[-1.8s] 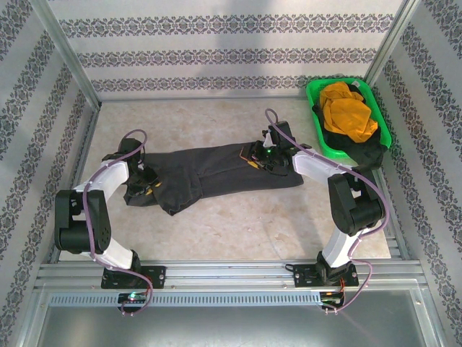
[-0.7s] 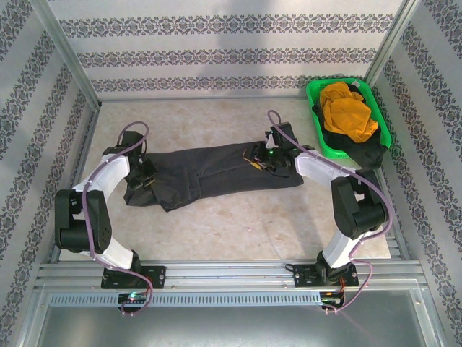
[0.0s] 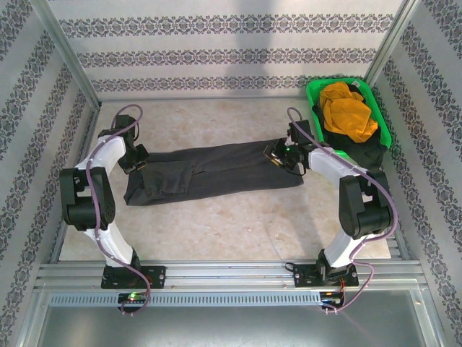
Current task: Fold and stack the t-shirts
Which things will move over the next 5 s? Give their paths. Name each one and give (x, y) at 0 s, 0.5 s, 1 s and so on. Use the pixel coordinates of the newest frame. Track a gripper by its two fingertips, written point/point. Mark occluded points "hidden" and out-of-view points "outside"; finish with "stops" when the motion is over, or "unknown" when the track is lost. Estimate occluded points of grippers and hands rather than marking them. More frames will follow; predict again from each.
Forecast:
dark grey t-shirt: (213, 172) (213, 172) (213, 172) (214, 170) (222, 171) (223, 170) (224, 170) (224, 170) (224, 170) (224, 168) (223, 160)
robot's left gripper: (140, 166)/(140, 166) (134, 172)/(141, 169) (159, 174)/(165, 169) (159, 154)/(165, 149) (198, 122)/(203, 117) (216, 114)/(224, 106) (195, 154)/(205, 147) (197, 230)/(209, 225) (195, 232)/(208, 227) (198, 242)/(200, 241) (199, 229)/(200, 228)
robot's right gripper: (267, 154)/(272, 159) (278, 149)/(281, 151) (280, 145)/(285, 148) (281, 180)/(286, 182) (253, 219)/(258, 221) (228, 218)/(238, 222) (253, 210)/(264, 211) (250, 224)/(255, 224) (252, 226)/(253, 226) (251, 235)/(252, 235) (247, 226)/(248, 227)

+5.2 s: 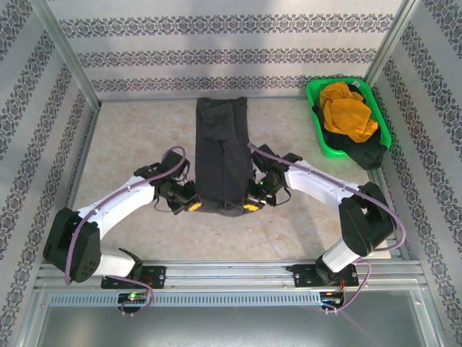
dark grey t-shirt: (223, 157) (223, 153) (223, 149) (222, 146) (222, 146) (221, 153) (218, 164) (217, 150) (218, 145) (218, 145) (189, 136)
robot's left gripper: (198, 206)/(198, 206) (201, 166)/(201, 166) (191, 168)/(202, 158) (191, 197)/(199, 186) (201, 183)/(201, 182) (198, 201)/(198, 201) (193, 196)/(193, 196) (192, 133)/(192, 133) (185, 138)/(192, 126) (218, 178)/(225, 162) (221, 157)/(221, 156)
robot's right gripper: (247, 207)/(247, 208) (244, 165)/(245, 165) (244, 154)/(253, 160) (247, 185)/(258, 191) (246, 185)/(247, 185) (248, 199)/(249, 199) (246, 194)/(246, 195) (238, 134)/(238, 134) (240, 114)/(247, 124) (255, 138)/(264, 149) (258, 151)/(266, 162)

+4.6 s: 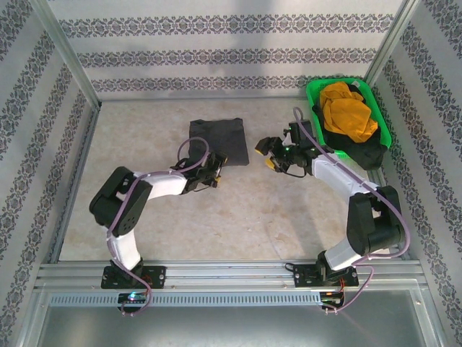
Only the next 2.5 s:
dark grey t-shirt: (218, 145) (182, 134) (145, 123) (137, 122) stops
robot's left gripper: (219, 175)/(225, 160) (209, 151)/(209, 150) (143, 136)/(143, 135) (135, 146)/(137, 126) (123, 158)/(147, 144) (127, 164)/(152, 160)
robot's right gripper: (256, 149)/(265, 160) (258, 151)/(266, 162) (256, 153)/(264, 163) (255, 147)/(271, 162) (298, 142)/(324, 149) (304, 154)/(328, 156)

